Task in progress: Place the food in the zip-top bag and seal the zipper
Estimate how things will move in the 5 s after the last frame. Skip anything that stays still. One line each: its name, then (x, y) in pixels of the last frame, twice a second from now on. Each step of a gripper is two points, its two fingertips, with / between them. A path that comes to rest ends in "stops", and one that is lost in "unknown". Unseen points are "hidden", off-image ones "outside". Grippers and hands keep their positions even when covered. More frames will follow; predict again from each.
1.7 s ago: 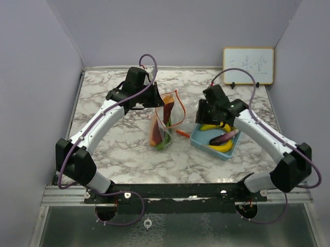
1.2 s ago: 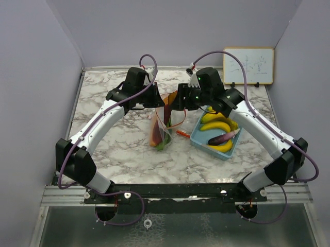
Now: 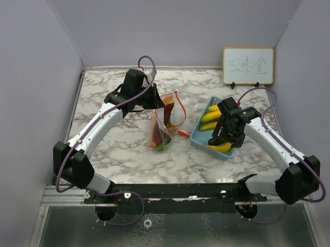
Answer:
zip-top bag with food: (166, 121) (166, 123) (166, 123) (166, 123) (166, 123) (166, 122) (167, 122) (167, 123) (168, 123) (172, 115) (177, 104)
purple eggplant: (223, 138) (222, 138) (217, 134) (192, 115) (170, 101) (170, 117) (170, 119) (170, 119) (170, 120) (175, 114) (183, 106)
orange and maroon food slice: (156, 133) (155, 135) (155, 136) (155, 136) (155, 136) (156, 134) (156, 134) (156, 134) (156, 134) (159, 121) (162, 103)
green vegetable: (165, 138) (164, 139) (164, 140) (164, 140) (164, 140) (164, 140) (164, 140) (164, 140) (164, 140) (163, 121) (158, 95)
robot's left gripper: (165, 105)/(165, 105) (165, 106)/(165, 106) (164, 108)/(164, 108) (164, 108)/(164, 108) (165, 106)/(165, 106) (165, 105)/(165, 105) (166, 105)/(166, 105) (166, 105)/(166, 105) (166, 105)/(166, 105) (140, 92)/(158, 97) (141, 87)/(156, 104)
robot's right gripper: (216, 139)/(231, 146) (215, 136)/(226, 142) (219, 137)/(226, 141) (205, 107)/(211, 110) (167, 106)/(174, 106) (164, 116)/(177, 115) (177, 86)/(191, 89) (172, 94)/(183, 97) (173, 98)/(175, 99) (174, 86)/(176, 86) (165, 85)/(166, 84)

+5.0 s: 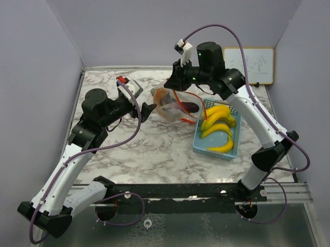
zip-top bag with food: (177, 104) (177, 114) (177, 124) (177, 124) (177, 121) (178, 121) (177, 119) (178, 121) (178, 125) (180, 126) (179, 123)
purple eggplant: (183, 107) (184, 117) (185, 127) (181, 130) (178, 128) (178, 129) (181, 126) (183, 128) (181, 131) (182, 133) (185, 128)
orange and maroon food slice: (162, 103) (161, 115) (160, 128) (161, 129) (160, 125) (160, 126) (160, 122) (161, 124) (161, 128) (162, 130) (162, 124)
robot's left gripper: (142, 87)/(157, 104) (153, 90)/(163, 109) (160, 94)/(167, 109) (168, 104)/(168, 104) (167, 103)/(167, 103) (167, 103)/(167, 103) (166, 103)/(166, 103) (167, 104)/(167, 104) (165, 104)/(167, 110) (168, 107)/(169, 109) (167, 102)/(167, 102)
robot's right gripper: (164, 85)/(165, 84) (160, 98)/(160, 97) (163, 104)/(163, 103) (164, 103)/(164, 100) (172, 97)/(174, 87) (166, 92)/(167, 88) (164, 95)/(164, 94) (164, 99)/(164, 98) (164, 100)/(164, 99) (164, 102)/(164, 101) (165, 98)/(166, 97)

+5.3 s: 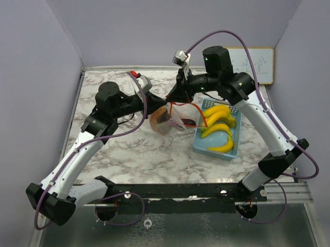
zip-top bag with food: (175, 119) (175, 122) (175, 124) (174, 124) (168, 114) (158, 104) (138, 101) (115, 117) (107, 139) stops
empty zip-top bag: (181, 101) (181, 101) (181, 101) (181, 101) (181, 101) (181, 101) (181, 101) (181, 101) (180, 99) (176, 92) (156, 89)
purple eggplant: (182, 122) (183, 125) (184, 127) (183, 127) (175, 119) (165, 109) (158, 101) hidden (108, 141) (107, 144) (106, 145)
orange and maroon food slice: (159, 120) (162, 123) (164, 126) (164, 126) (158, 120) (149, 112) (135, 109) (119, 123) (111, 143) stops
green vegetable: hidden hidden hidden (157, 120) (150, 114) (139, 108) (132, 105) hidden (117, 124) stops
robot's left gripper: (166, 100)/(166, 100) (168, 101)/(168, 101) (169, 102)/(170, 102) (170, 99)/(170, 99) (164, 90)/(164, 90) (147, 82)/(147, 82) (125, 76)/(125, 76) (104, 84)/(127, 84) (119, 85)/(139, 87) (130, 90)/(146, 93) (141, 91)/(153, 91)
robot's right gripper: (167, 98)/(167, 97) (167, 97)/(167, 95) (166, 103)/(166, 102) (170, 99)/(171, 98) (178, 100)/(179, 99) (191, 110)/(191, 109) (185, 99)/(202, 92) (178, 102)/(193, 96) (176, 118)/(186, 111) (177, 105)/(177, 104) (163, 95)/(163, 95)

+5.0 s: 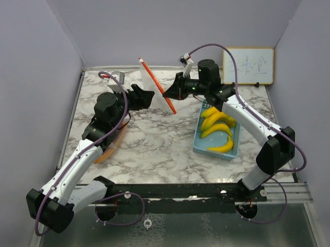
empty zip-top bag: (156, 89) (152, 96) (156, 101) (156, 98) (156, 95) (161, 94) (160, 94) (157, 95) (159, 93) (157, 102) (159, 94)
robot's left gripper: (141, 92)/(153, 92) (147, 86)/(157, 86) (151, 83)/(157, 83) (156, 81)/(156, 81) (157, 80)/(157, 80) (158, 82)/(158, 82) (158, 82)/(158, 82) (154, 85)/(154, 85) (149, 86)/(159, 87) (154, 87)/(158, 88) (158, 88)/(158, 88)
robot's right gripper: (163, 95)/(163, 95) (160, 100)/(160, 100) (160, 100)/(160, 100) (161, 92)/(165, 89) (158, 96)/(166, 90) (159, 97)/(162, 95) (157, 101)/(158, 100) (162, 97)/(163, 97) (164, 94)/(164, 93) (161, 93)/(162, 93) (161, 91)/(161, 91)

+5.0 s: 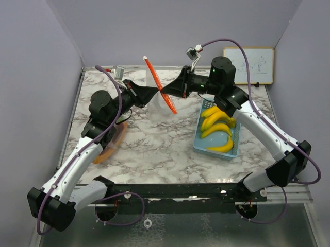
empty zip-top bag: (159, 94) (161, 88) (161, 82) (157, 82) (154, 79) (152, 79) (158, 80) (165, 79) (155, 103) stops
robot's left gripper: (158, 88)/(158, 88) (153, 93)/(156, 93) (159, 91)/(166, 95) (163, 88)/(166, 92) (167, 87)/(168, 89) (169, 88)/(169, 88) (167, 93)/(167, 93) (159, 91)/(159, 91) (158, 93)/(158, 93) (163, 97)/(163, 97) (166, 99)/(166, 99)
robot's right gripper: (161, 91)/(161, 90) (172, 81)/(172, 80) (167, 80)/(167, 80) (163, 81)/(163, 80) (161, 81)/(162, 81) (162, 81)/(162, 81) (167, 79)/(167, 79) (185, 77)/(186, 77) (187, 86)/(188, 86) (162, 93)/(170, 88) (164, 103)/(169, 97)

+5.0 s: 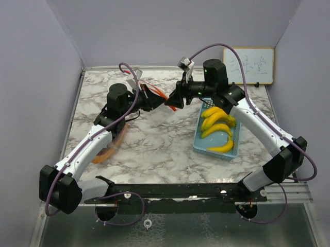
empty zip-top bag: (156, 104) (154, 105) (153, 105) (154, 106) (154, 110) (161, 101) (165, 96) (170, 99) (175, 102) (176, 103) (171, 100)
robot's left gripper: (166, 99)/(166, 99) (165, 98)/(165, 98) (164, 102)/(164, 102) (164, 104)/(164, 104) (167, 104)/(167, 104) (171, 107)/(171, 107) (152, 113)/(152, 113) (151, 99)/(164, 98) (160, 91)/(172, 94) (169, 98)/(173, 99) (162, 93)/(162, 93)
robot's right gripper: (164, 103)/(169, 97) (166, 106)/(168, 102) (174, 97)/(174, 96) (171, 97)/(174, 95) (163, 101)/(168, 98) (159, 99)/(162, 97) (184, 93)/(184, 93) (175, 95)/(176, 94) (175, 97)/(175, 96) (173, 97)/(174, 97) (180, 94)/(181, 93)

